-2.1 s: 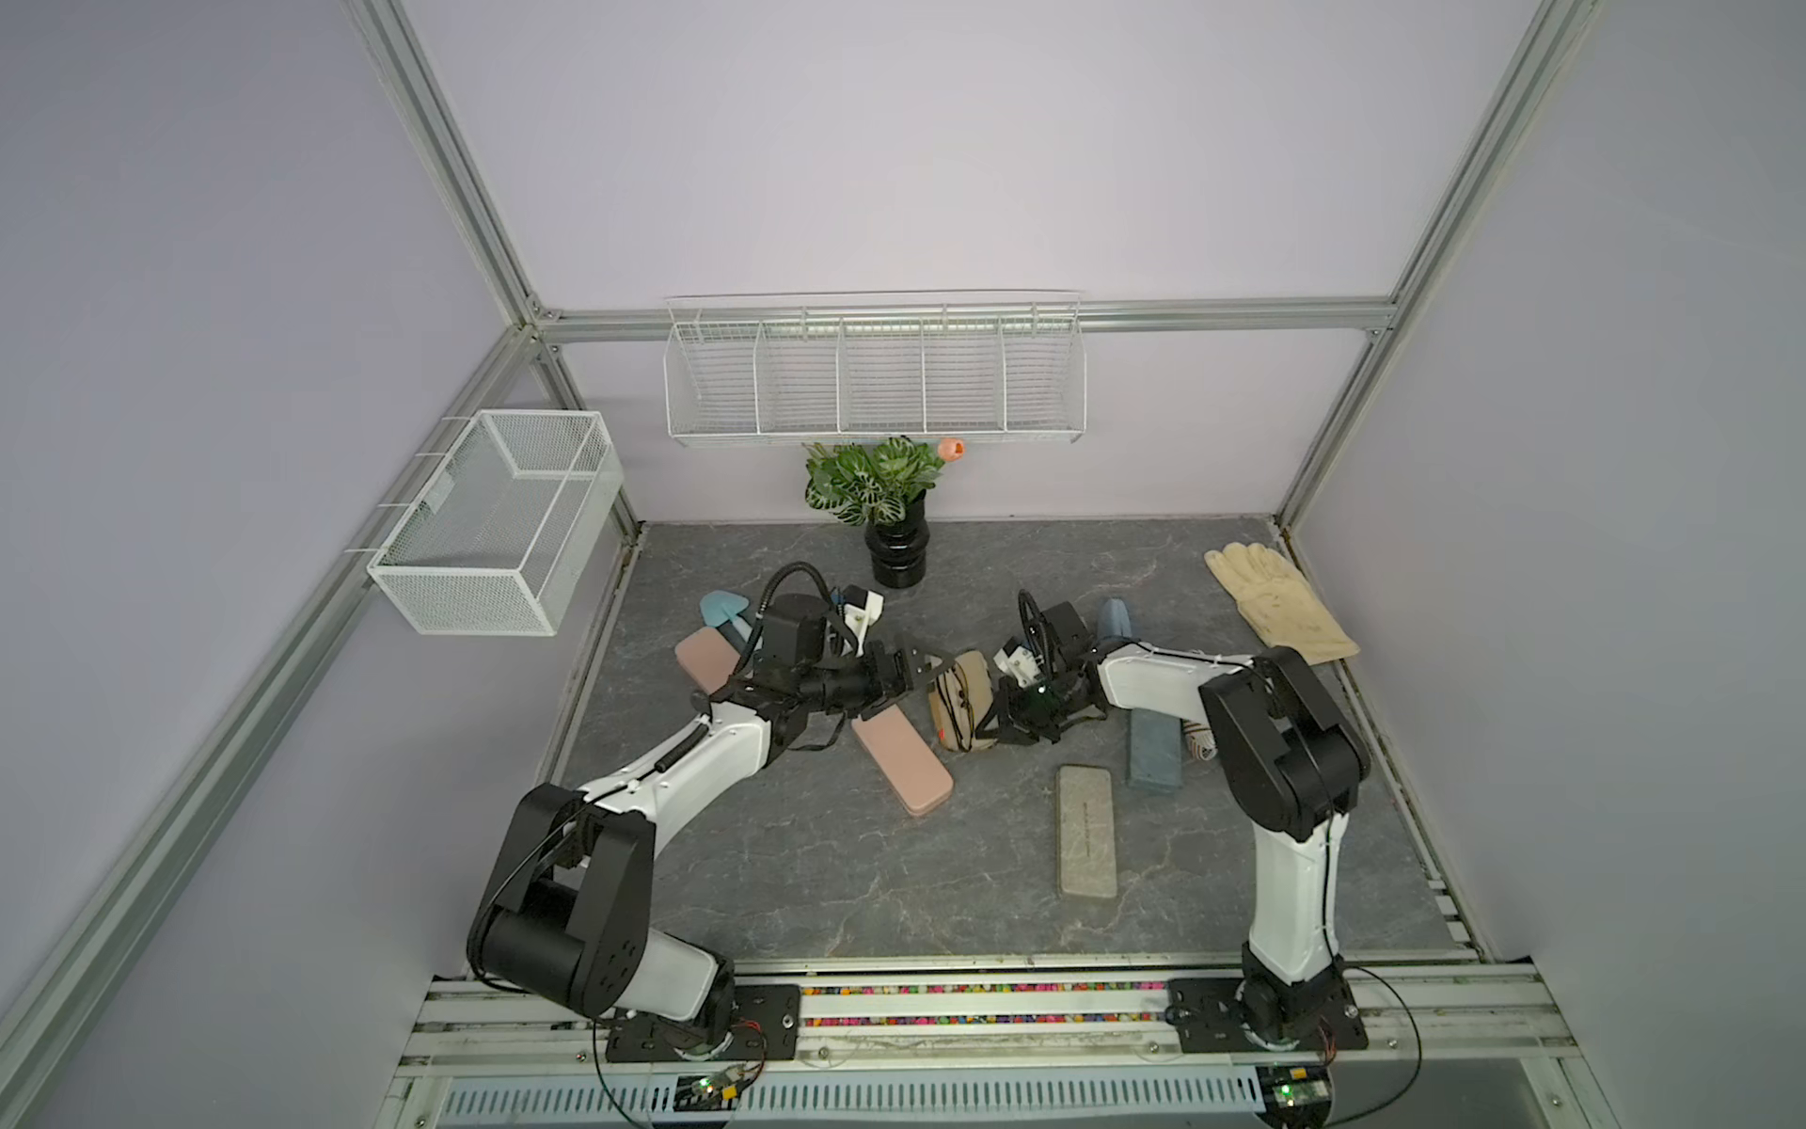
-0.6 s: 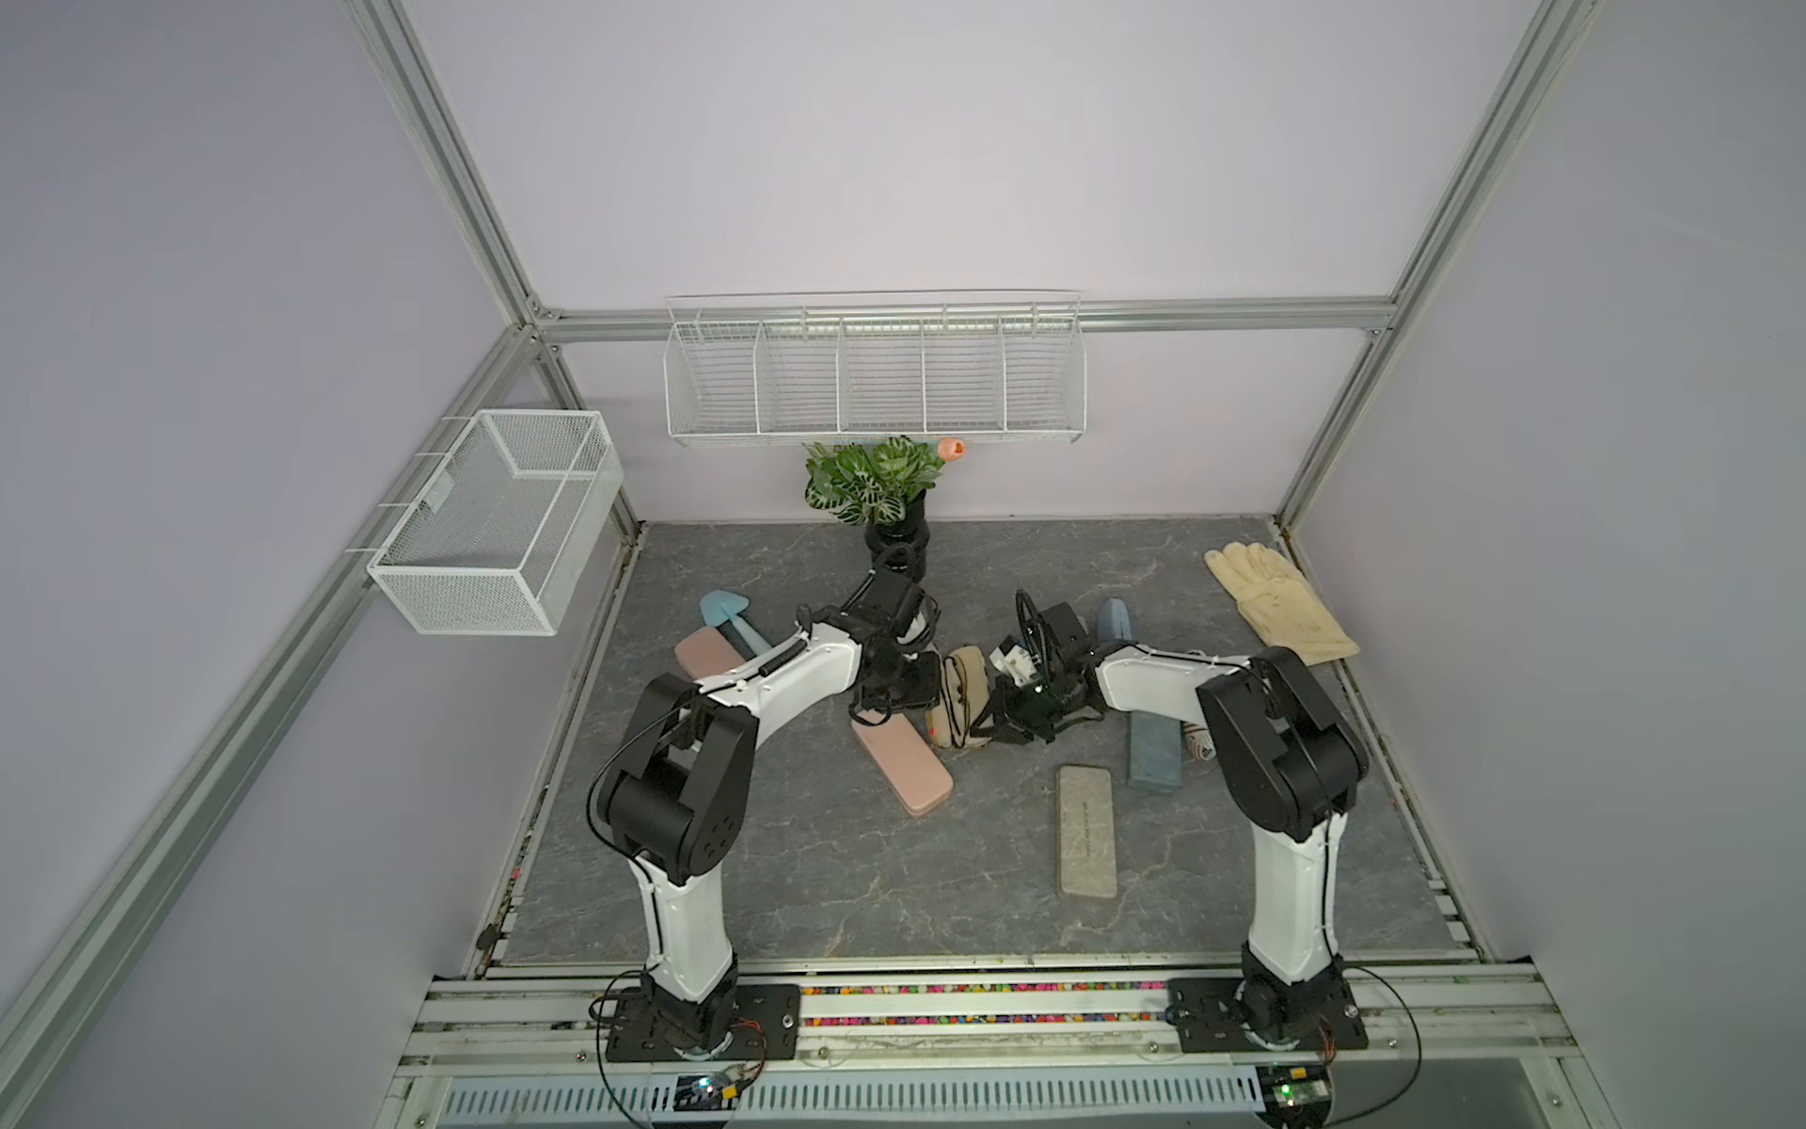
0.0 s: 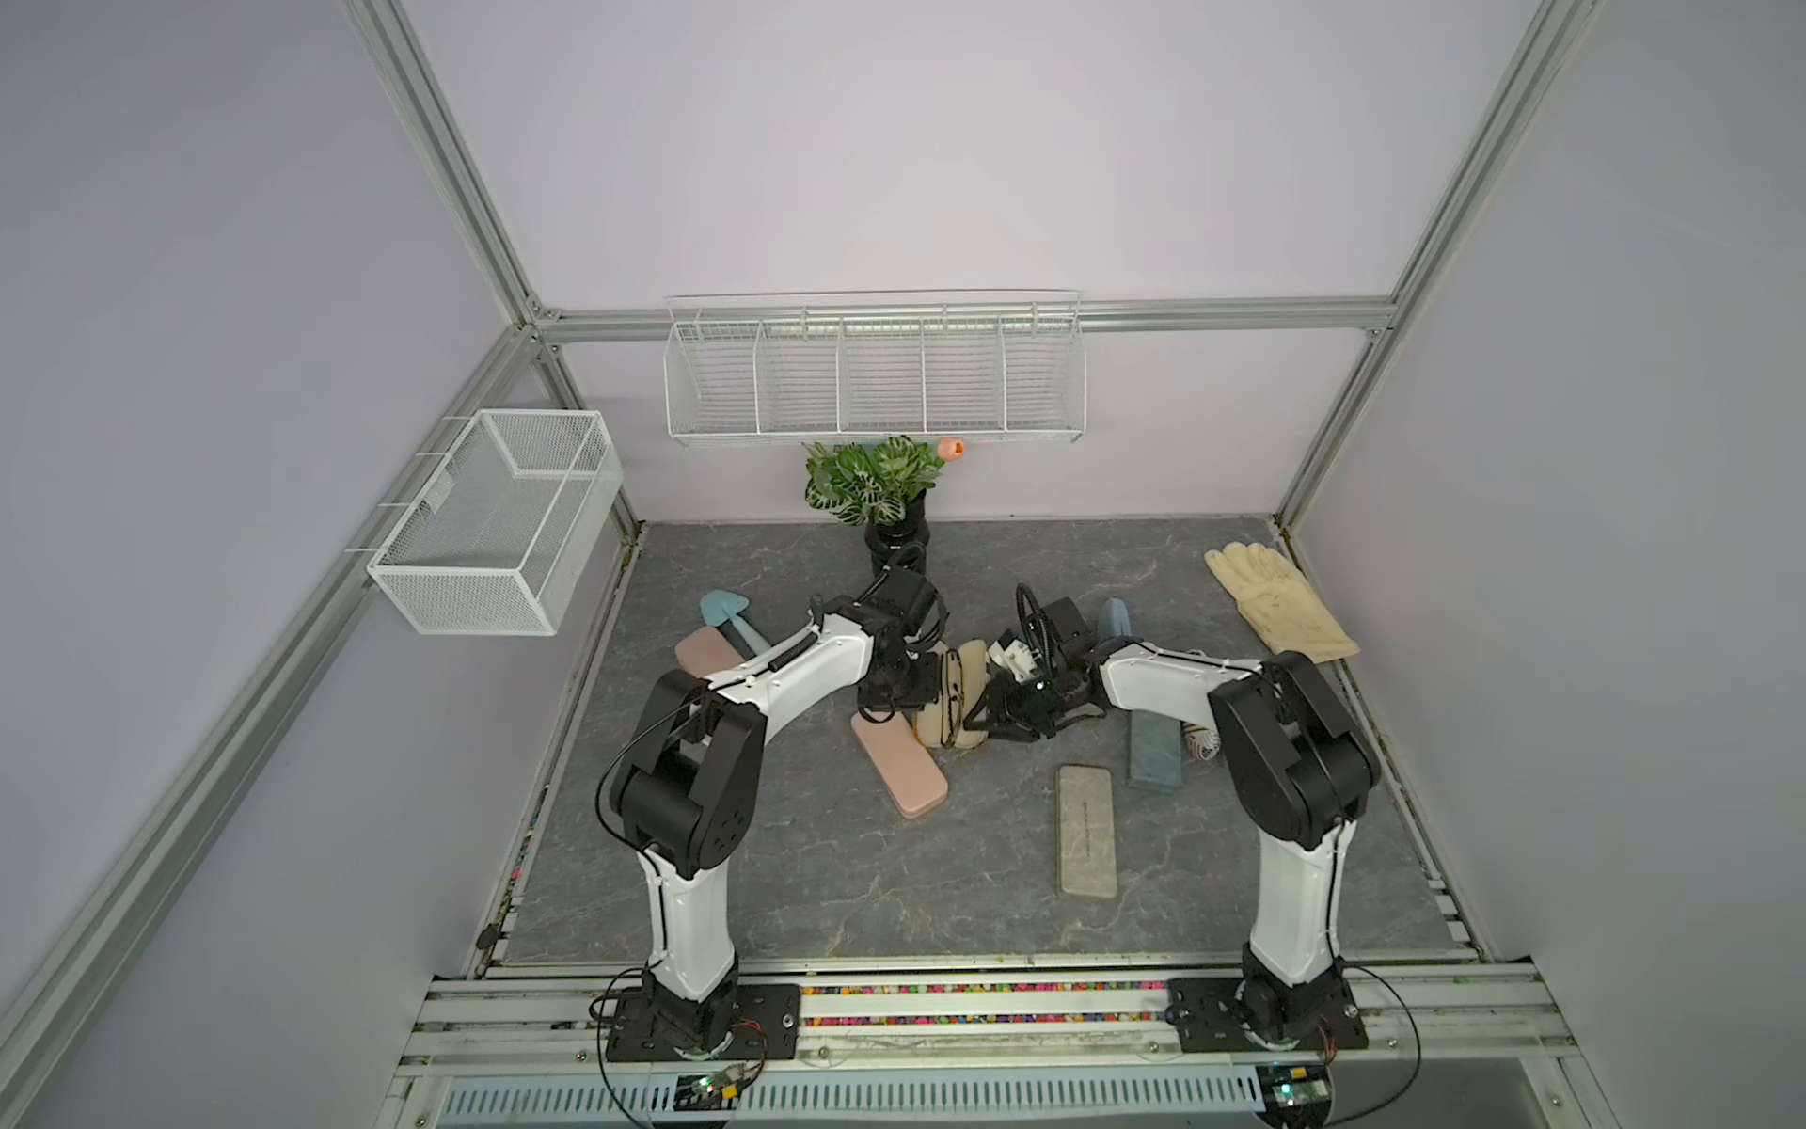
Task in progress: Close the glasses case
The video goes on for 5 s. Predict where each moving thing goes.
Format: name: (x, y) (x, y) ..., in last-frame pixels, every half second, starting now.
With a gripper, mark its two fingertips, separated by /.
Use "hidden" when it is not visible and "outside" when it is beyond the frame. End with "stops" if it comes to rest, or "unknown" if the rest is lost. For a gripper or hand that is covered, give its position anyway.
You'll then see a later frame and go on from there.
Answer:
plaid glasses case: (954, 694) (931, 686) (928, 681) stops
robot's left gripper: (915, 703)/(922, 703) (893, 695)/(899, 695) (888, 681)/(894, 681) (889, 684)/(894, 684) (889, 684)/(895, 684) (889, 684)/(894, 685) (890, 684)/(894, 685) (891, 685)/(895, 685) (887, 687)/(891, 687) (879, 668)/(883, 669) (898, 671)/(902, 672)
robot's right gripper: (965, 726)/(981, 733) (965, 701)/(990, 705) (951, 688)/(988, 692) (937, 678)/(980, 684) (928, 670)/(973, 677) (931, 670)/(977, 677) (938, 670)/(985, 677) (946, 671)/(994, 678) (947, 659)/(993, 666) (957, 677)/(998, 683) (985, 686)/(992, 687)

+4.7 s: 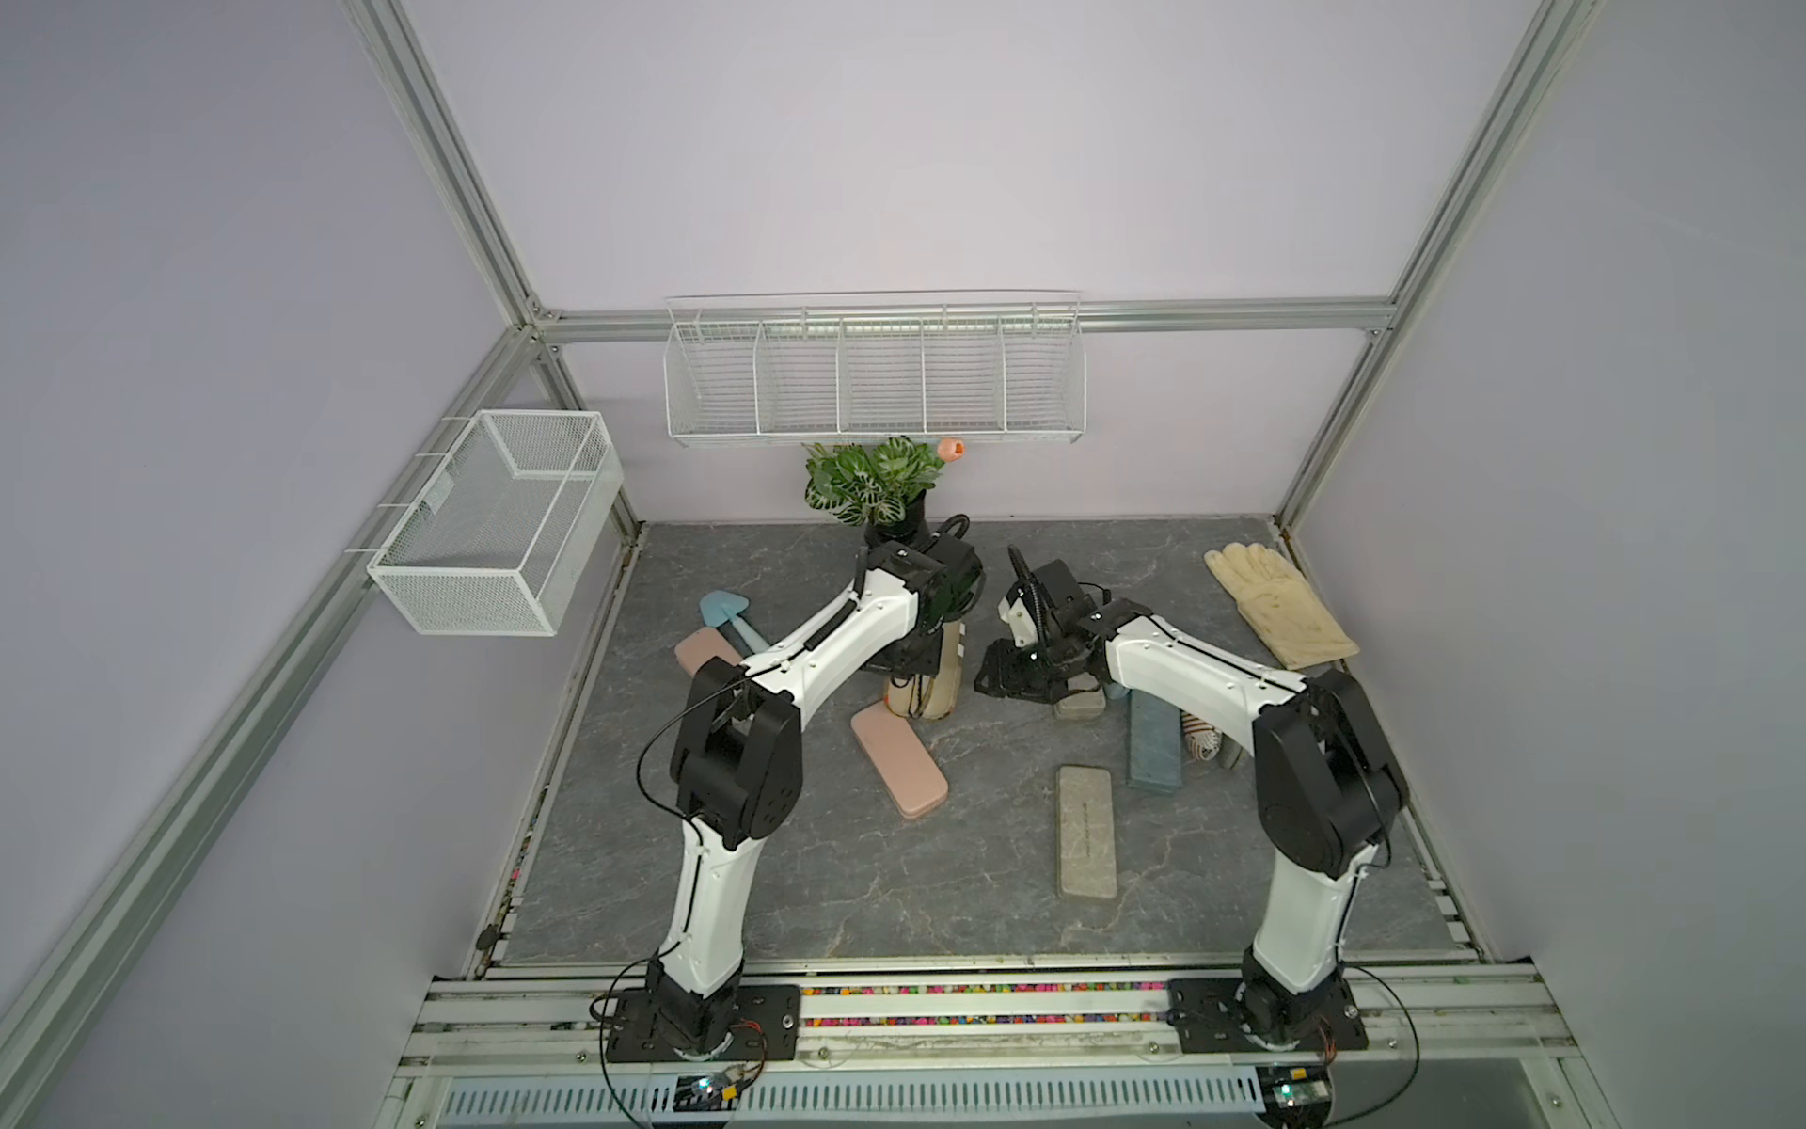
robot's left gripper: (887, 669)/(891, 670) (902, 667)/(906, 668) (903, 670)/(907, 670) (908, 681)/(916, 683) (899, 672)/(923, 677) (850, 661)/(852, 661) (878, 683)/(879, 683) (888, 685)/(889, 685) (903, 676)/(904, 676) (914, 662)/(915, 662) (913, 666)/(914, 666)

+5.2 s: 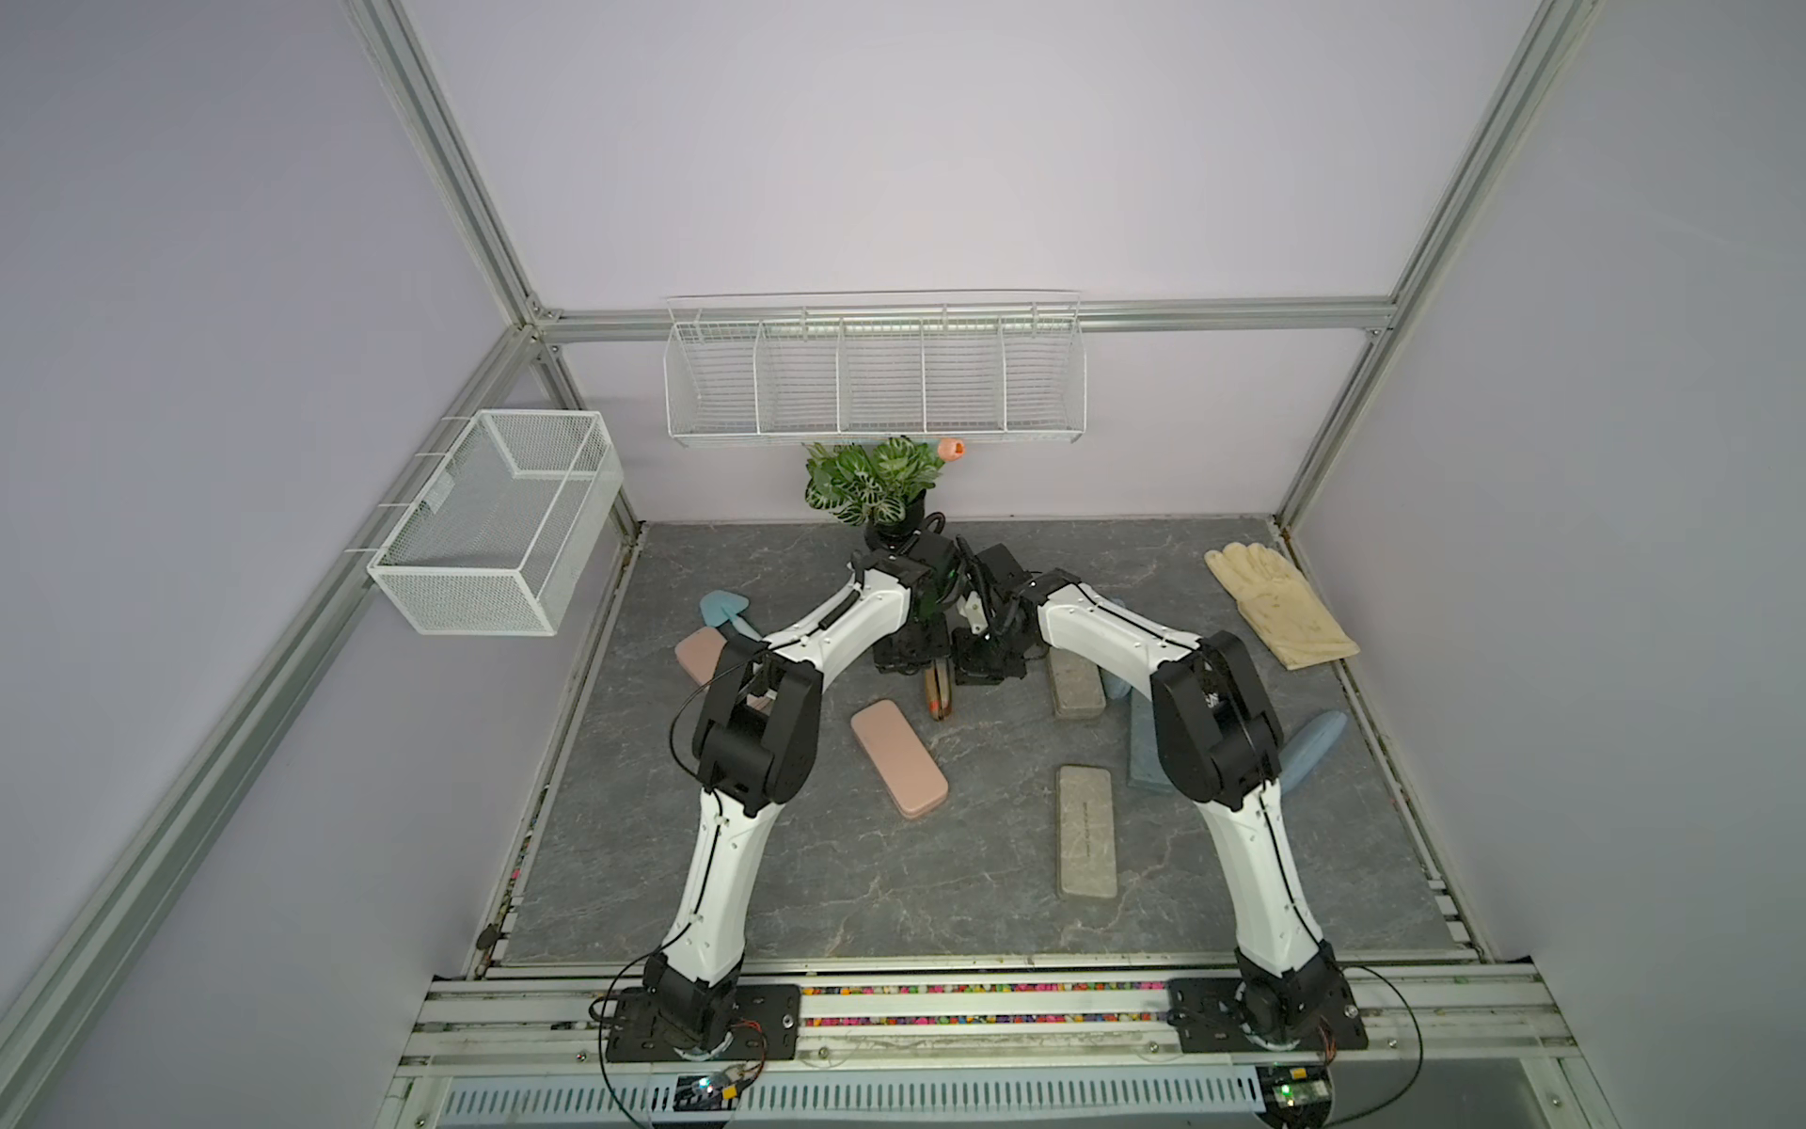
pink glasses case: (900, 759) (900, 759) (900, 759) (900, 759) (900, 759) (900, 759) (900, 759) (910, 778) (925, 805) (940, 833) (943, 838)
robot's left gripper: (919, 667)/(921, 667) (919, 667)/(920, 667) (832, 655)/(861, 643) (810, 703)/(845, 689) (821, 716)/(854, 701) (835, 749)/(869, 731) (848, 772)/(911, 746) (870, 756)/(936, 740) (894, 771)/(943, 767) (918, 825)/(970, 826) (896, 817)/(966, 815)
robot's right gripper: (954, 681)/(958, 681) (956, 692)/(967, 693) (934, 662)/(983, 661) (916, 685)/(966, 681) (931, 695)/(947, 697) (942, 696)/(969, 708) (981, 687)/(1025, 689) (1037, 748)/(1094, 744) (1083, 803)/(1142, 805) (1082, 852)/(1150, 853) (1068, 854)/(1140, 855)

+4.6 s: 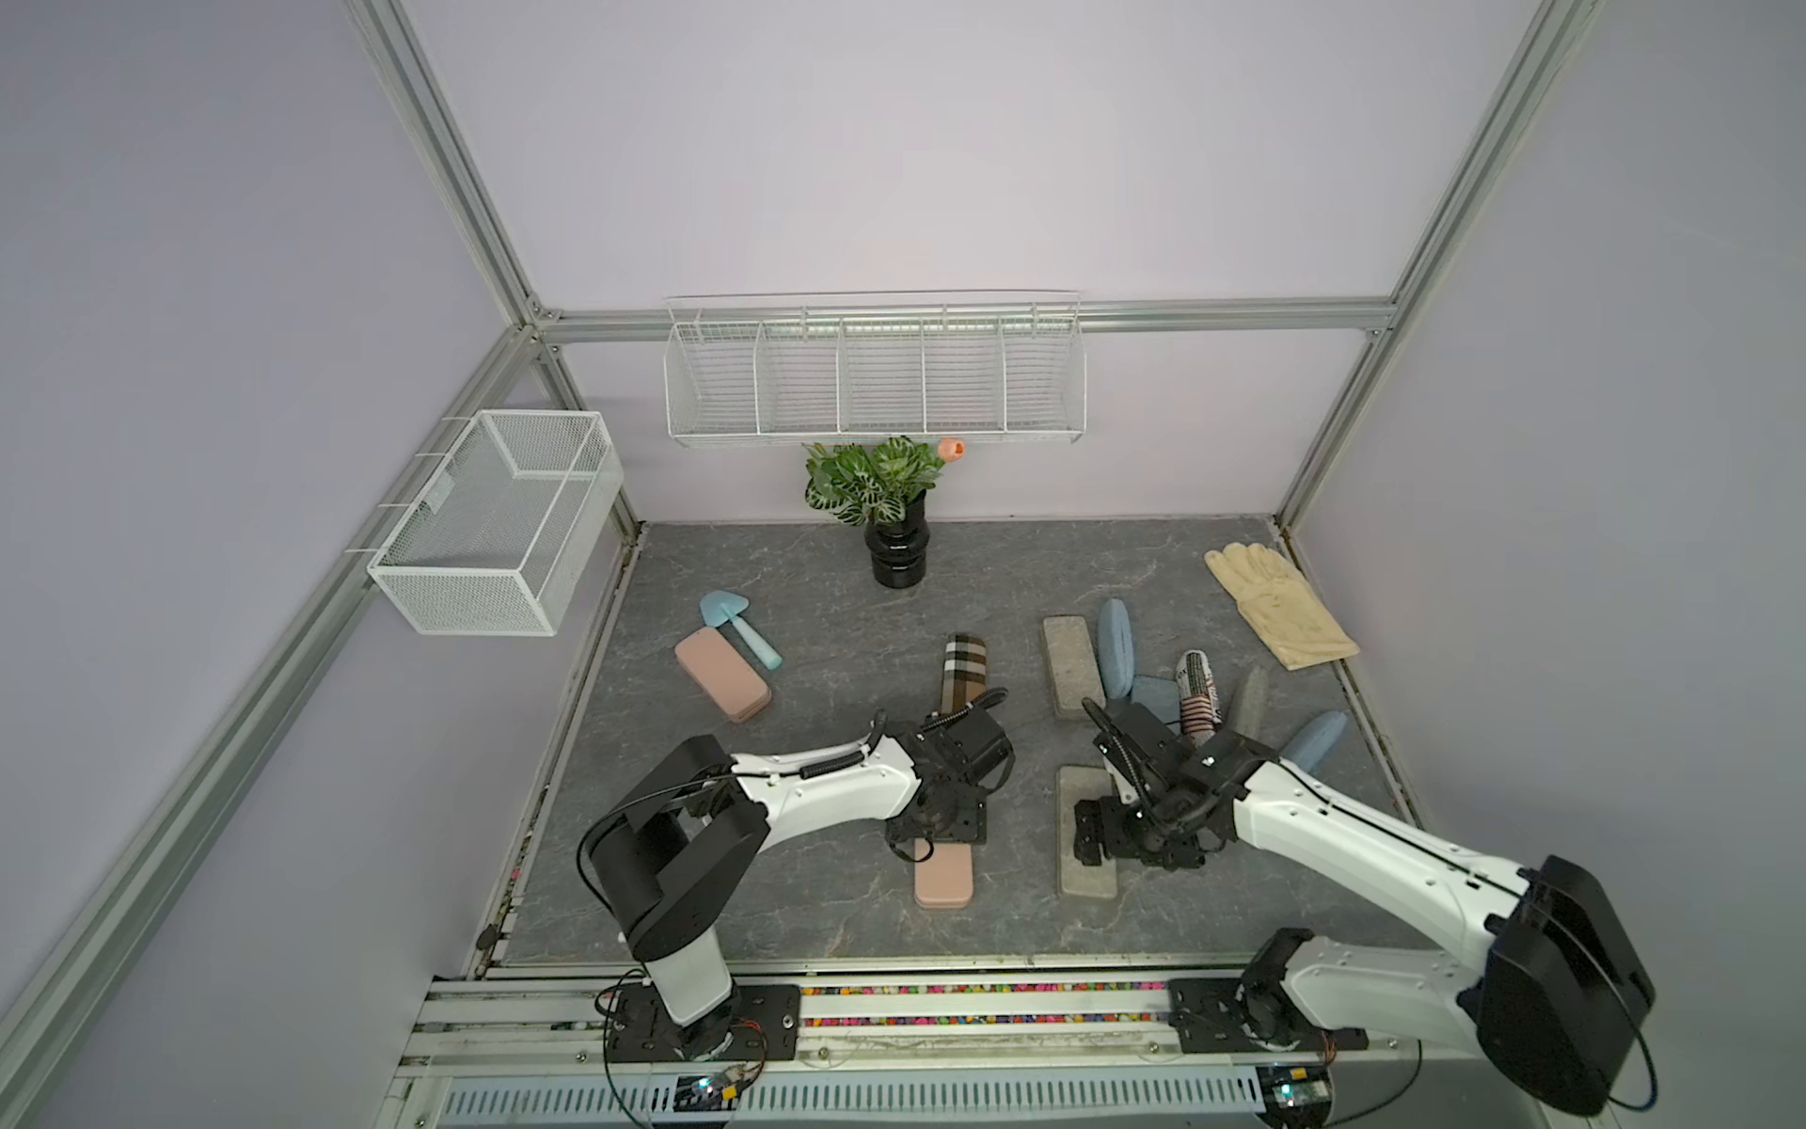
grey glasses case: (1086, 830) (1077, 822) (1066, 816) (1046, 820) (1027, 823) (1012, 828) (1001, 833) stops
grey glasses case: (1072, 666) (1072, 666) (1072, 666) (1072, 666) (1072, 666) (1072, 666) (1072, 666) (1072, 666) (1072, 676) (1072, 727) (1072, 778)
robot's left gripper: (914, 828)/(970, 828) (893, 810)/(964, 807) (838, 806)/(913, 793) (831, 805)/(905, 791) (819, 815)/(891, 797) (818, 818)/(890, 800) (816, 821)/(888, 803) (801, 812)/(872, 788) stops
robot's right gripper: (1078, 852)/(1148, 854) (1066, 853)/(1138, 855) (1044, 837)/(1106, 838) (1046, 831)/(1107, 829) (1016, 840)/(1064, 836) (977, 837)/(1027, 834) (970, 818)/(1036, 813) (1013, 670)/(1079, 661) (1038, 663)/(1095, 652) (1039, 672)/(1098, 665) (1058, 742)/(1103, 738)

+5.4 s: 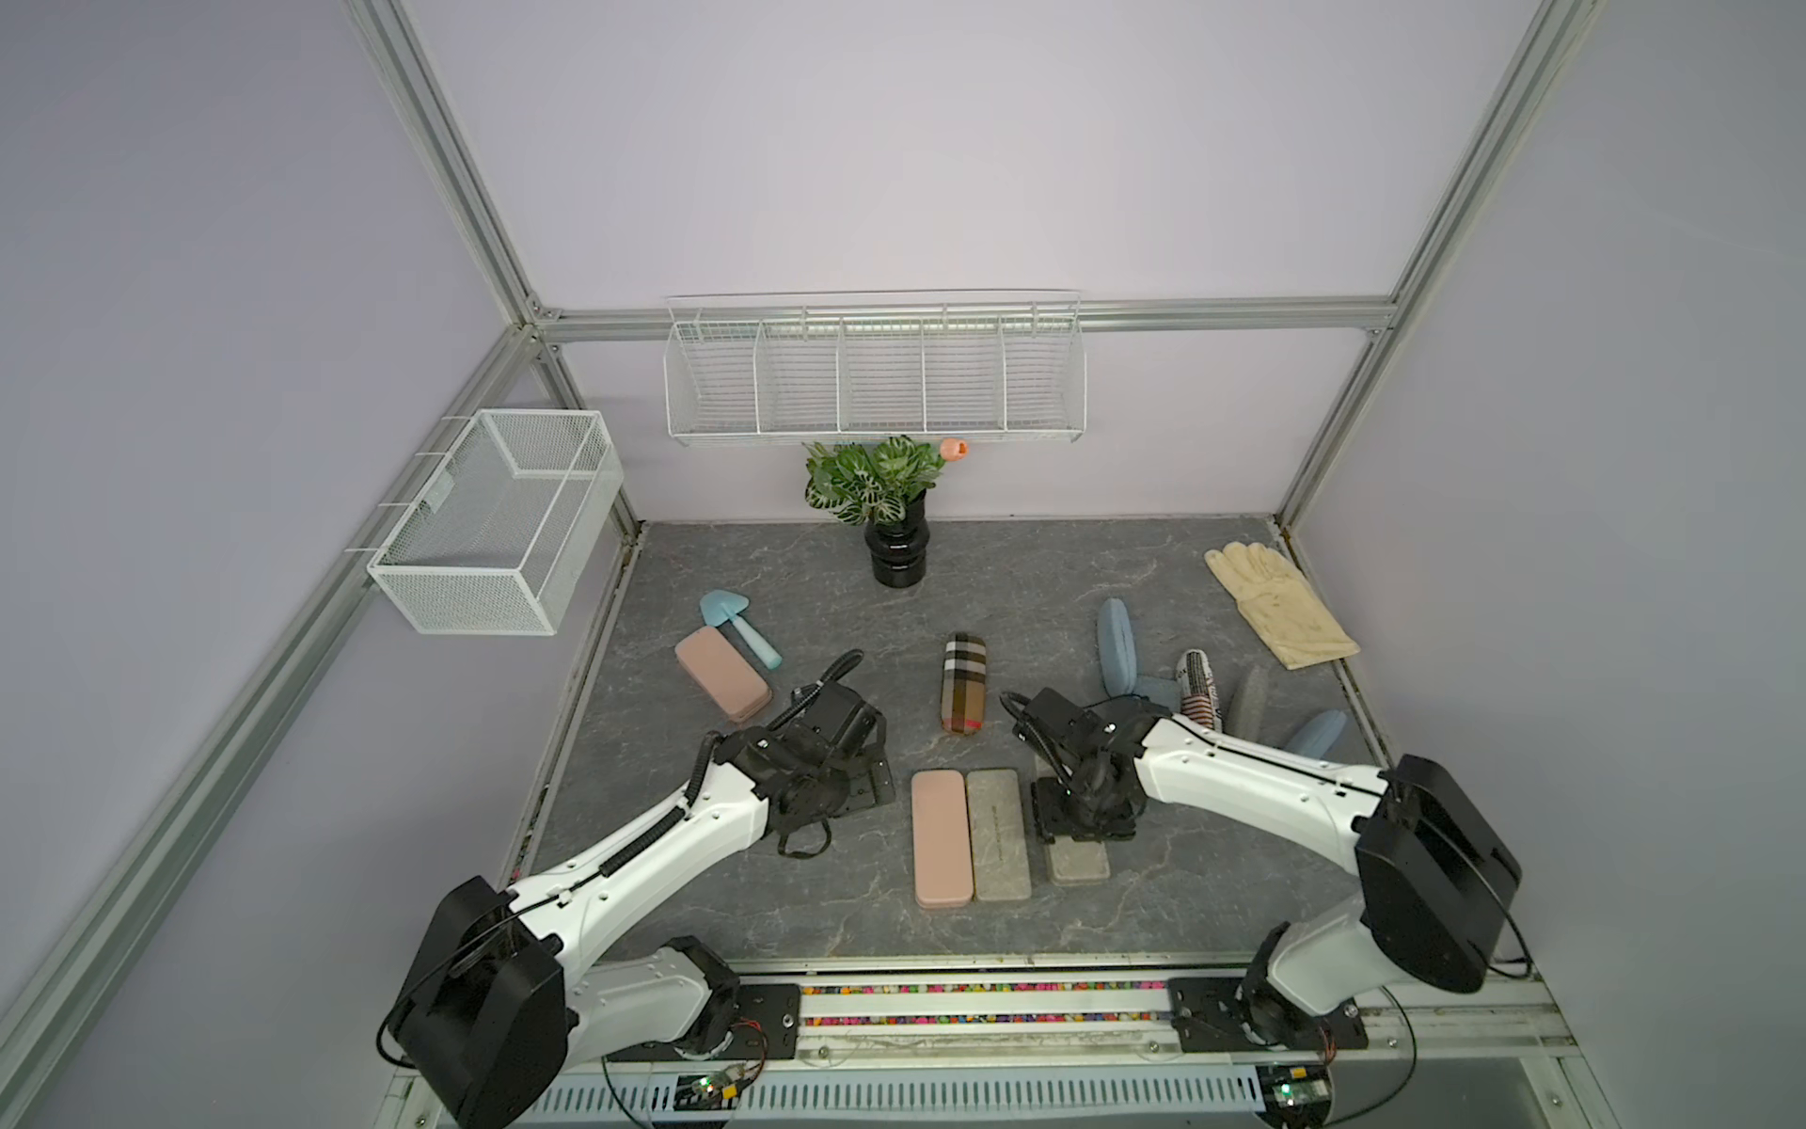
pink glasses case: (722, 672) (722, 672) (722, 672) (722, 672) (722, 672) (724, 672) (725, 672) (723, 672) (722, 689) (788, 762) (845, 824)
teal rectangular glasses case: (1154, 731) (1154, 731) (1154, 731) (1154, 731) (1154, 733) (1146, 769) (1137, 804) (1135, 804) (1128, 807) (1135, 837) (1130, 848)
robot's left gripper: (810, 804)/(880, 781) (810, 806)/(880, 784) (810, 794)/(880, 771) (775, 778)/(845, 748) (765, 773)/(834, 742) (727, 750)/(793, 712) (700, 718)/(761, 684) (695, 705)/(753, 670) (708, 699)/(746, 674) (771, 777)/(817, 756) (823, 845)/(872, 834)
robot's right gripper: (1043, 833)/(1093, 831) (1022, 851)/(1090, 850) (1088, 761)/(1163, 770) (1106, 733)/(1172, 739) (1120, 730)/(1185, 738) (1126, 772)/(1174, 778) (1107, 805)/(1157, 812) (1103, 809)/(1153, 816) (1097, 809)/(1146, 815) (1107, 840)/(1157, 847) (1100, 858)/(1151, 863)

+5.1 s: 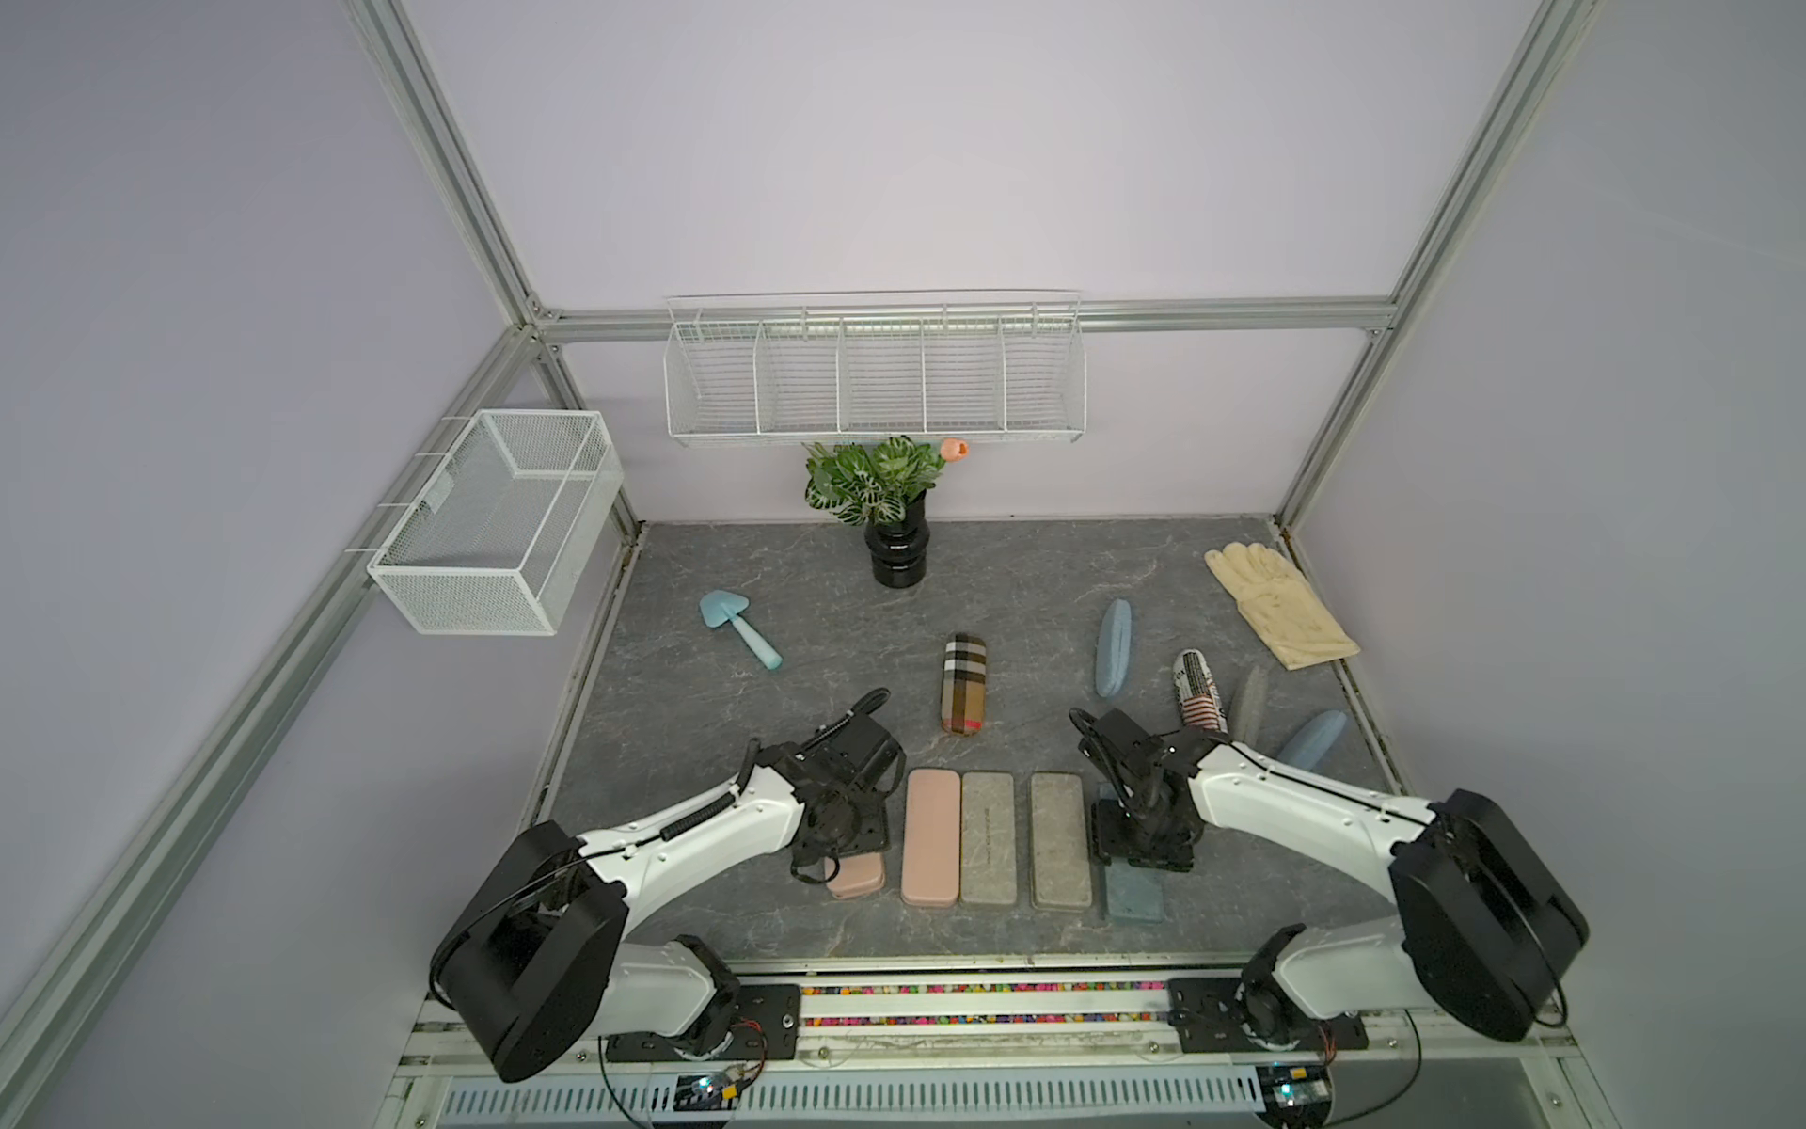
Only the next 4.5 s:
plaid glasses case: (965, 683) (965, 683) (965, 683) (965, 683) (965, 683) (965, 683) (965, 683) (964, 683) (963, 683) (927, 681)
pink glasses case: (931, 835) (931, 835) (931, 835) (928, 835) (910, 833) (897, 833) stops
grey glasses case: (1058, 838) (1057, 838) (1055, 838) (1050, 838) (1024, 836) (1010, 833) stops
teal rectangular glasses case: (1129, 850) (1127, 850) (1126, 850) (1118, 848) (1080, 837) (1066, 831) stops
blue oval glasses case: (1112, 649) (1112, 649) (1112, 649) (1112, 649) (1112, 649) (1112, 649) (1112, 649) (1111, 649) (1109, 649) (1060, 658)
robot's left gripper: (827, 846)/(876, 836) (829, 850)/(887, 840) (812, 845)/(877, 834) (779, 833)/(843, 815) (770, 824)/(834, 809) (801, 743)/(870, 730) (891, 662)/(953, 658) (914, 663)/(974, 660) (931, 695)/(990, 696) (923, 694)/(974, 695)
robot's right gripper: (1100, 858)/(1150, 862) (1088, 846)/(1157, 854) (1168, 842)/(1191, 846) (1162, 874)/(1182, 878) (1115, 857)/(1135, 859) (1093, 783)/(1139, 785) (1104, 685)/(1166, 688) (1080, 647)/(1133, 651) (1088, 646)/(1121, 649) (1073, 653)/(1089, 656)

